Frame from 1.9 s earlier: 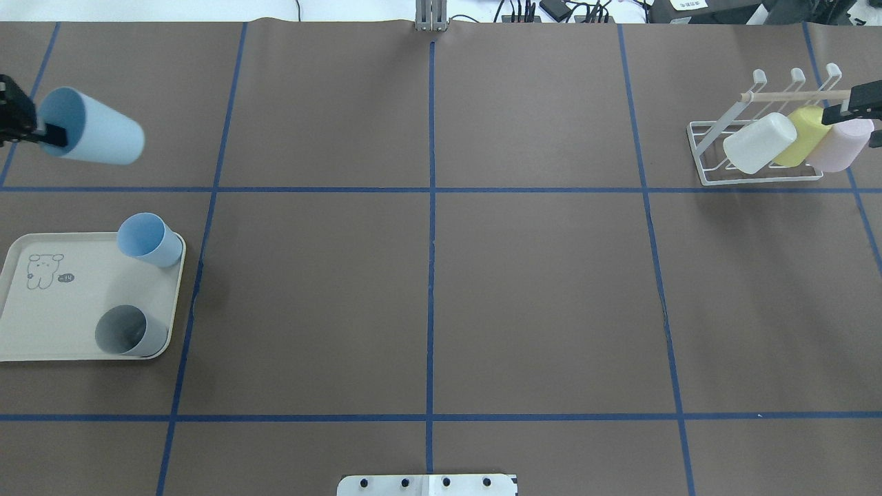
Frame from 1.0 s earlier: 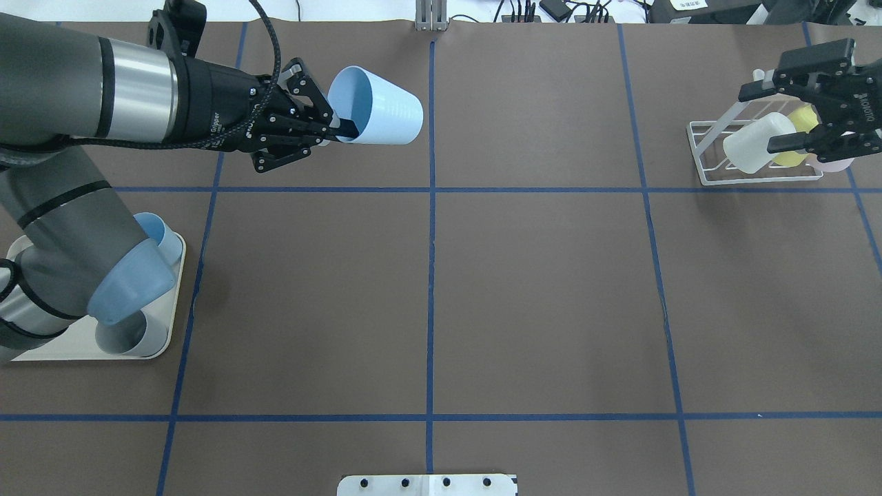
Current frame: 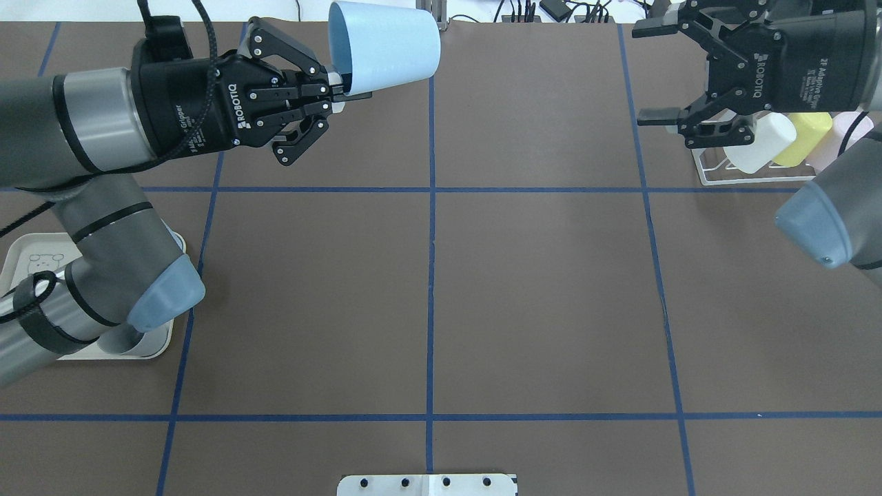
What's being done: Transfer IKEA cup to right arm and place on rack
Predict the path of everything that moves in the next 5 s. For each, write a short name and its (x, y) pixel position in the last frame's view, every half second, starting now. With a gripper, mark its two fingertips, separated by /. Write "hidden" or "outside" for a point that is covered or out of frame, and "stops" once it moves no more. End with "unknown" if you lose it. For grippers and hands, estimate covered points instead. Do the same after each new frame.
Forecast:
light blue cup: (383, 47) (406, 79) (436, 112) (463, 130) (473, 130) (477, 138) (480, 137) (483, 136) (497, 132) (553, 115) (657, 88)
robot's left gripper: (369, 86)/(369, 84) (391, 119)/(390, 117) (428, 152)/(427, 150) (451, 167)/(450, 165) (459, 166)/(459, 164) (464, 176)/(464, 174) (470, 179)/(470, 177) (475, 179)/(474, 173) (473, 200)/(464, 148) (458, 198)/(447, 140) (442, 177)/(434, 125)
robot's right gripper: (635, 35)/(642, 114) (583, 43)/(575, 133) (546, 55)/(540, 147) (526, 61)/(521, 153) (516, 71)/(513, 162) (508, 78)/(506, 168) (504, 78)/(502, 169) (495, 89)/(494, 157) (498, 87)/(496, 155) (562, 75)/(557, 137) (667, 53)/(665, 100)

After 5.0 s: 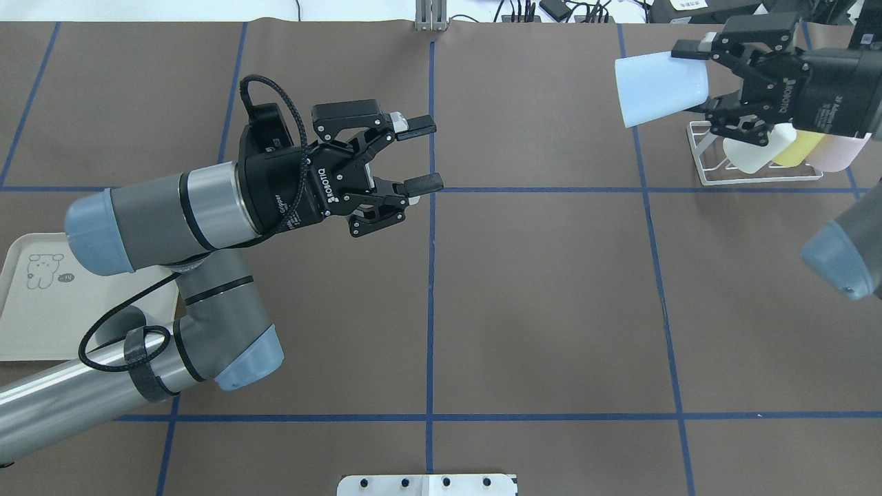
light blue cup: (660, 87) (713, 31) (763, 35) (791, 42) (787, 50) (777, 56) (768, 63) (746, 90) stops
robot's left gripper: (441, 177)/(434, 124) (433, 169)/(427, 119) (431, 151)/(422, 101) (430, 146)/(420, 96) (430, 148)/(422, 99) (431, 149)/(424, 100) (431, 150)/(424, 102) (402, 155)/(398, 113) (292, 165)/(299, 142) (175, 159)/(204, 149) (99, 221)/(134, 217)
robot's right gripper: (669, 52)/(668, 99) outside/(738, 23) (768, 3)/(805, 15) (783, 22)/(820, 32) (776, 28)/(812, 38) (769, 33)/(805, 42) (756, 42)/(792, 51) (748, 44)/(797, 56) (732, 22)/(779, 38) (730, 20)/(776, 39) (754, 36)/(800, 54)

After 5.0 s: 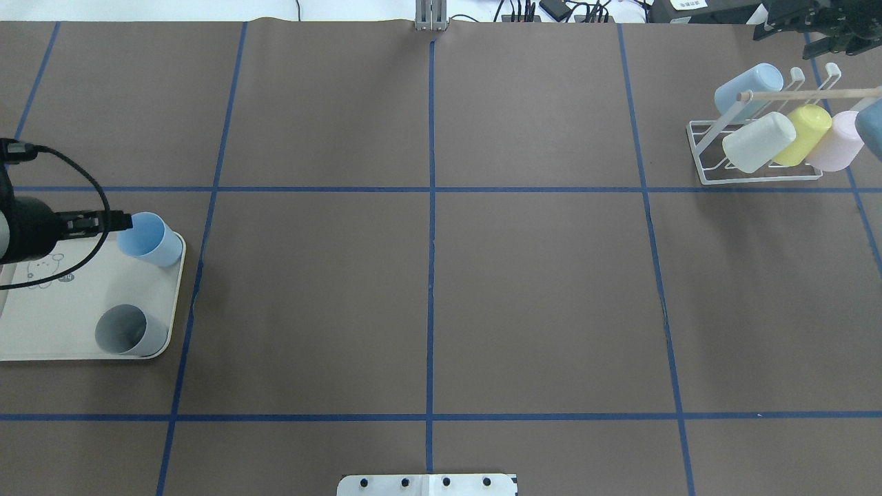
grey cup: (131, 331) (131, 331) (131, 331) (131, 331) (131, 331) (117, 310) (97, 280) (136, 222) (229, 161) (276, 120) (302, 88)
robot's left gripper: (97, 223)/(132, 219) (49, 303)/(90, 302) (60, 315)/(102, 313) (74, 320)/(115, 318) (87, 328)/(122, 327) (107, 337)/(110, 337) (71, 302)/(73, 302) (118, 229)/(119, 229) (212, 171)/(214, 170) (297, 113)/(298, 111) (313, 76)/(313, 74)
robot's right gripper: (754, 36)/(800, 53) (759, 37)/(805, 52) (757, 41)/(803, 55) (758, 44)/(803, 59) (759, 50)/(804, 65) (762, 55)/(806, 69) (758, 51)/(802, 67) (681, 72)/(723, 101) (533, 156)/(576, 196) (435, 150)/(476, 213) (413, 95)/(438, 186)

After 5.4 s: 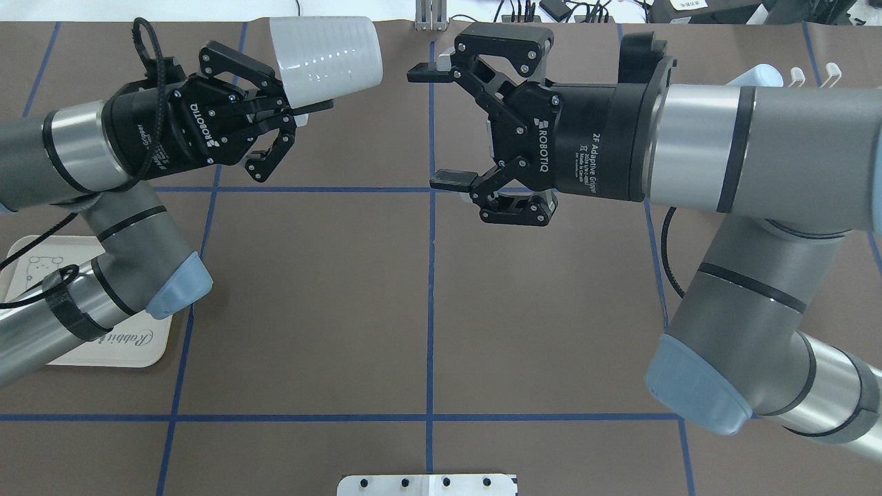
grey cup: (325, 59) (361, 83) (393, 107) (399, 117) (402, 124) (402, 128) (401, 122) (416, 110) (513, 66) (612, 22) hidden
robot's left gripper: (334, 98)/(333, 96) (376, 130)/(376, 127) (394, 146)/(393, 143) (401, 158)/(401, 155) (404, 164)/(403, 161) (404, 165)/(403, 163) (405, 183)/(396, 145) (391, 196)/(368, 114) (376, 160)/(354, 83) (375, 149)/(361, 83) (370, 141)/(359, 78)
robot's right gripper: (413, 78)/(434, 174) (411, 75)/(431, 171) (411, 73)/(431, 170) (413, 70)/(432, 167) (415, 71)/(434, 168) (411, 84)/(424, 156) (410, 79)/(423, 151) (421, 69)/(433, 141) (502, 46)/(511, 107) outside/(651, 27) outside

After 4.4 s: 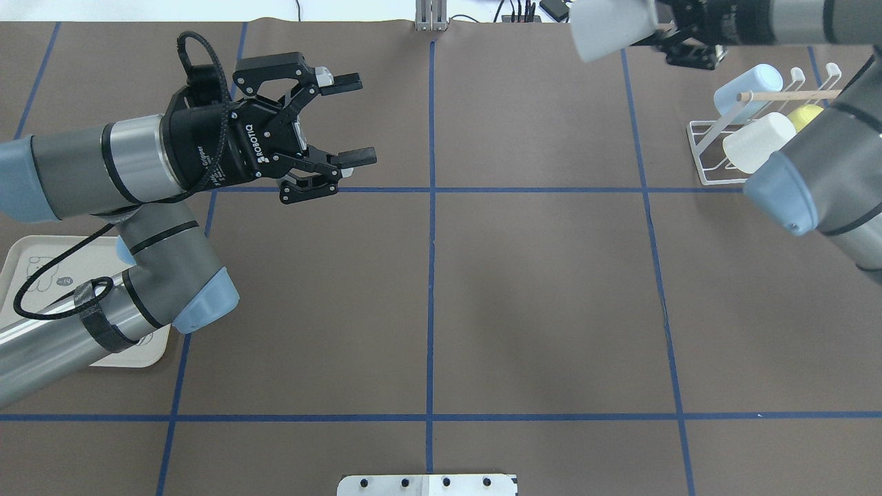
grey cup: (612, 22) hidden hidden (834, 6) (820, 33) (822, 43) (823, 51) (819, 55) (818, 61) (818, 66) (806, 73)
robot's left gripper: (375, 150)/(361, 83) (370, 142)/(358, 79) (376, 131)/(370, 72) (378, 132)/(373, 73) (379, 132)/(374, 73) (381, 132)/(376, 73) (383, 130)/(378, 71) stops
robot's right gripper: outside/(630, 37) outside outside outside (805, 15)/(841, 18) (806, 30)/(842, 32) (808, 36)/(846, 36) (801, 37)/(838, 37) (802, 46)/(839, 46) (800, 51)/(837, 51) (791, 61)/(828, 60)

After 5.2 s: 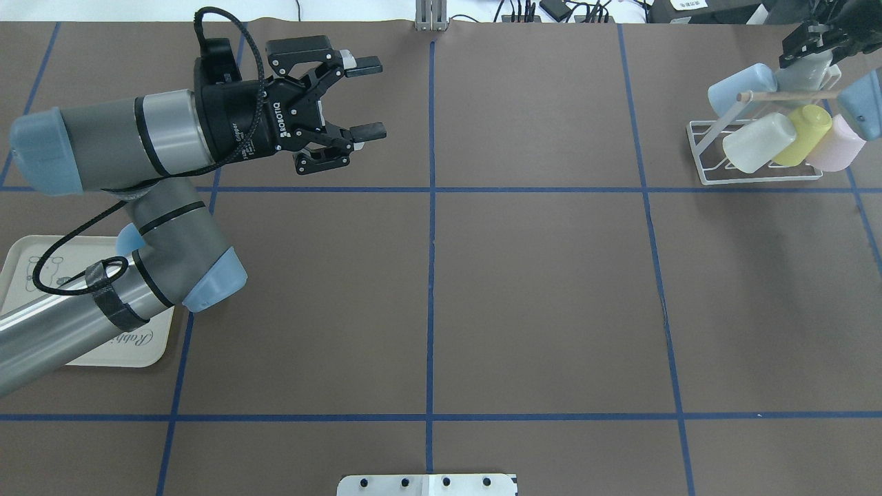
grey cup: (802, 76) (787, 81) stops
blue cup: (147, 247) (147, 247) (147, 247) (147, 247) (147, 247) (147, 247) (147, 247) (134, 245) (100, 241) (43, 196) (141, 154)
robot's left gripper: (385, 126)/(381, 66) (372, 109)/(366, 48) (305, 97)/(318, 58) (173, 112)/(196, 100) (97, 136)/(133, 135) (64, 193)/(106, 192) (94, 238)/(136, 240) (119, 256)/(140, 257) (81, 244)/(83, 244) (10, 199)/(11, 199) (115, 163)/(116, 163)
robot's right gripper: (784, 64)/(823, 62) (770, 59)/(821, 56) (758, 34)/(809, 32) (759, 36)/(811, 39) (760, 44)/(810, 48) (766, 60)/(815, 64) (774, 73)/(824, 78) (780, 82)/(829, 87) (781, 84)/(831, 89) (778, 85)/(827, 90) (724, 84)/(772, 98)

